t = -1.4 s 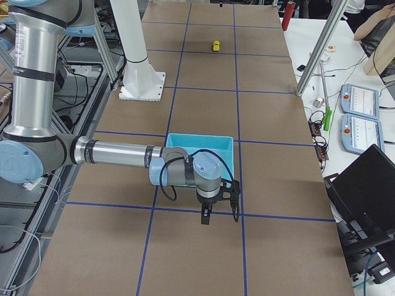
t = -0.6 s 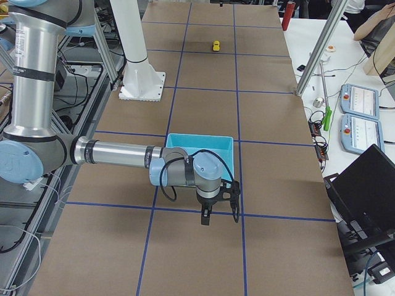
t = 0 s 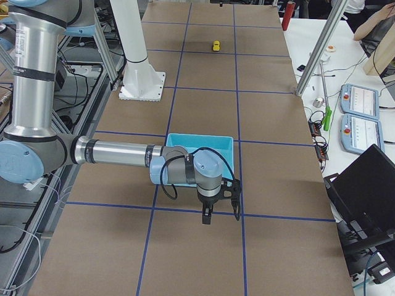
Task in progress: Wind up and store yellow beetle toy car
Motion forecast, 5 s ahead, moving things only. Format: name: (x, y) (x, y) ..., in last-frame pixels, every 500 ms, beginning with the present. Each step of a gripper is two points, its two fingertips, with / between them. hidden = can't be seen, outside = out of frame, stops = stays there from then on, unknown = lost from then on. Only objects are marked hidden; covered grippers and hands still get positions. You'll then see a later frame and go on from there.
robot's left gripper: (223, 3)/(221, 8) (225, 3)/(223, 7) (228, 5)/(224, 9) (228, 16)/(220, 19) (225, 23)/(215, 25) (221, 30)/(209, 30) (222, 34)/(211, 32) (223, 36)/(212, 34) (225, 38)/(214, 37) (224, 42)/(212, 41) (221, 45)/(210, 44)

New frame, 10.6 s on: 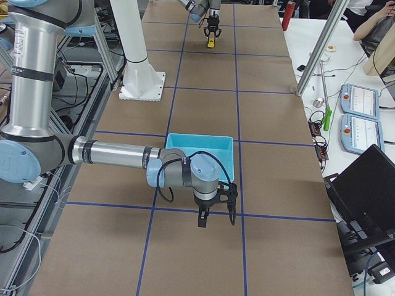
robot's left gripper: (214, 44)/(208, 43) (214, 43)/(209, 42) (216, 40)/(206, 39) (216, 40)/(205, 39) (218, 39)/(207, 38) (219, 38)/(208, 37) (219, 38)/(208, 38) (218, 40)/(207, 39) (215, 43)/(205, 41) (213, 43)/(207, 43) (217, 39)/(211, 39)

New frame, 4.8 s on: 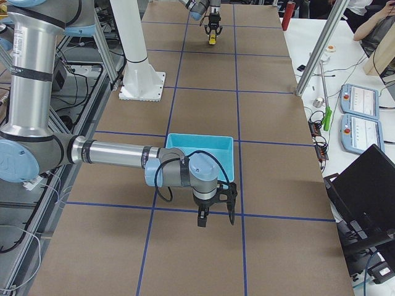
yellow beetle toy car: (212, 39) (215, 39) (217, 38) (216, 46) (215, 54) (214, 58) (212, 57) (212, 55) (212, 53) (213, 51) (213, 50)
robot's left gripper: (214, 42)/(209, 41) (218, 38)/(213, 38) (220, 43)/(214, 43) (219, 55)/(213, 55) (217, 60)/(211, 59) (216, 60)/(210, 59) (215, 59)/(210, 58) (214, 57)/(209, 56) (214, 54)/(209, 53) stops

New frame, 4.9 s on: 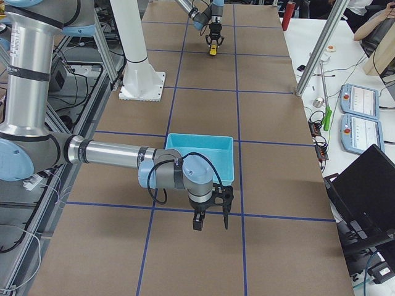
yellow beetle toy car: (213, 50) (212, 49) (212, 48) (211, 47) (211, 47) (210, 50) (210, 64) (209, 78) (209, 83) (209, 85) (209, 86)
robot's left gripper: (216, 52)/(210, 51) (215, 52)/(209, 51) (214, 51)/(208, 50) (213, 49)/(208, 48) (213, 48)/(208, 47) (216, 45)/(205, 45) (217, 45)/(206, 44) (221, 41)/(210, 41) (226, 32)/(216, 33) (227, 14)/(221, 17) outside/(224, 4)

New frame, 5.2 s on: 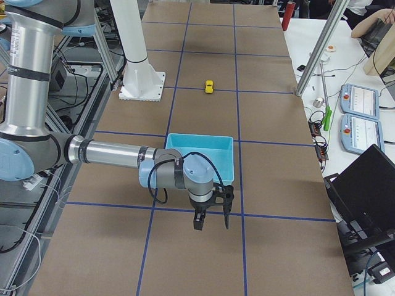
robot's right gripper: (205, 203)/(201, 225) (207, 196)/(205, 218) (226, 170)/(229, 189) (236, 136)/(245, 151) (238, 104)/(249, 117) (228, 83)/(240, 94) (222, 82)/(237, 88) (217, 82)/(232, 85) (213, 82)/(227, 84) (205, 86)/(218, 86) (202, 87)/(215, 86)

